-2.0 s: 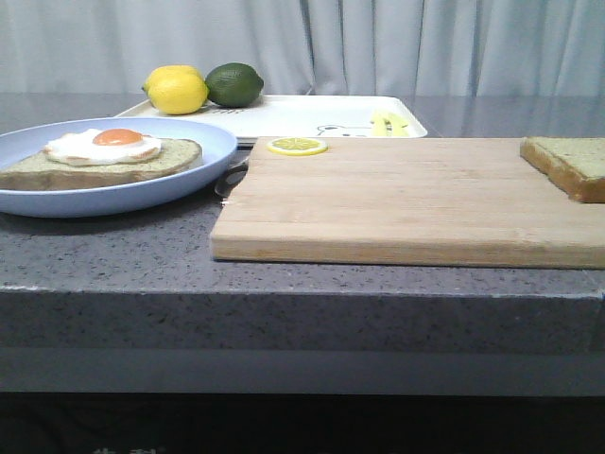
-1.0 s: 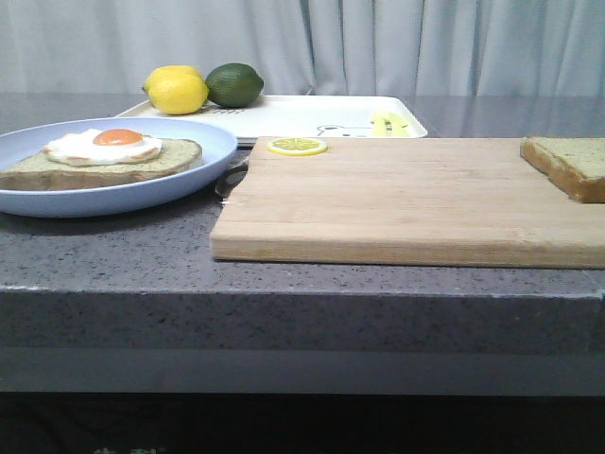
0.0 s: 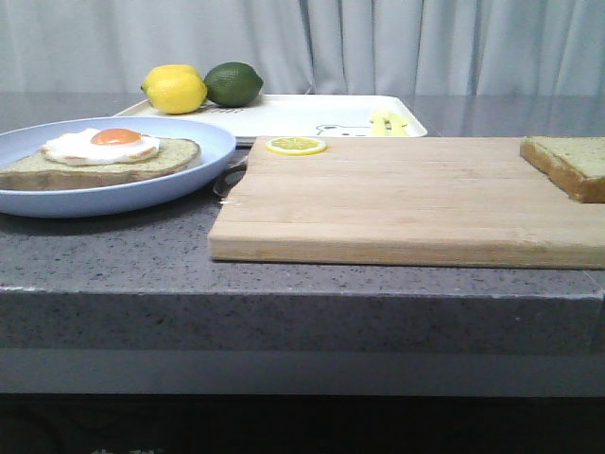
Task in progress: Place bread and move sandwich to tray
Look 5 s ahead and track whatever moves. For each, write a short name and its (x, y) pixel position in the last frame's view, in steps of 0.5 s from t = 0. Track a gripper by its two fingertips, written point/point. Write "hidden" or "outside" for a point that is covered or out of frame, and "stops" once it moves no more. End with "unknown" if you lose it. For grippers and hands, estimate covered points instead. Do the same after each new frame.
plain bread slice: (575, 168) (575, 168) (575, 168) (575, 168) (575, 168) (575, 168) (574, 168) (573, 166) (572, 162) (516, 57) (222, 30)

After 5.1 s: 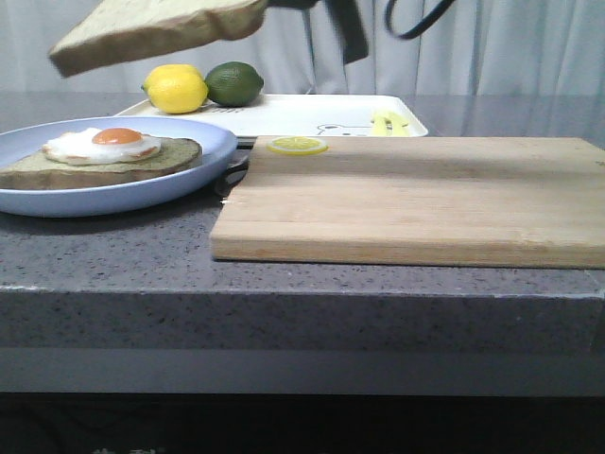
plain bread slice: (158, 29) (90, 97) (89, 110) (89, 108) (96, 118) stops
right gripper: (216, 0)/(232, 6) (126, 65)/(146, 87) (117, 71)/(140, 97) (117, 56)/(148, 100) (136, 52)/(179, 111) (203, 61)/(236, 107) outside outside outside outside outside

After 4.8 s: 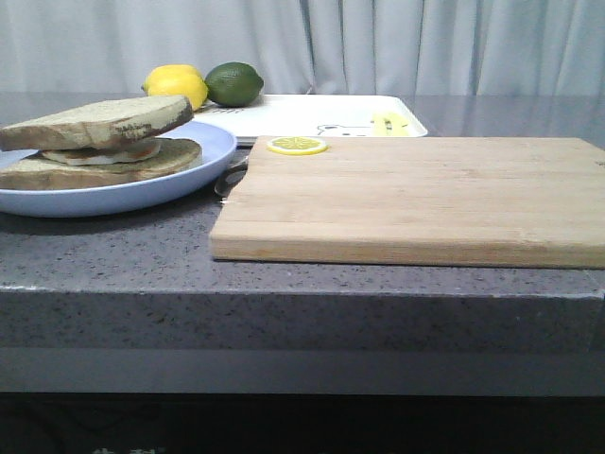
plain bread slice: (96, 123) (96, 123) (107, 120) (118, 118) (129, 116) (128, 109) (135, 61) hidden hidden (253, 42) (261, 73)
light blue plate: (106, 167) (106, 167) (112, 166) (119, 165) (127, 163) (126, 156) (132, 109) (187, 33) (232, 30) (254, 74) (259, 104)
toast with fried egg: (100, 162) (100, 162) (108, 161) (116, 160) (125, 159) (121, 152) (128, 102) hidden hidden (254, 68) (260, 97)
left gripper: outside outside outside outside (13, 148)/(4, 164) (7, 128)/(1, 144) (14, 81)/(6, 95) outside outside (180, 71)/(171, 80) (186, 92)/(177, 102)

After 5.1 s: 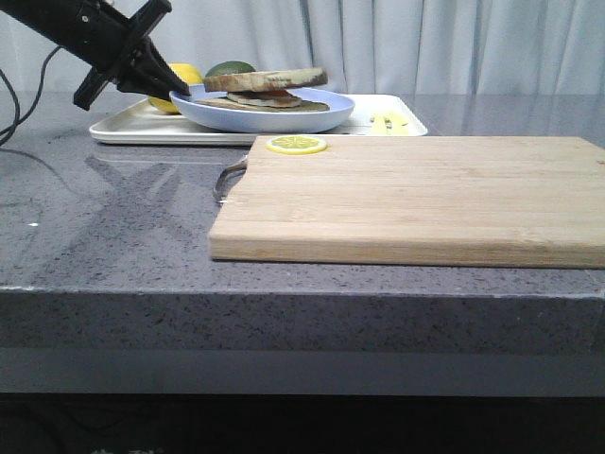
left gripper: (190, 93)/(181, 103) (186, 51)/(156, 84) (105, 16)/(97, 22) outside outside outside outside outside outside outside outside

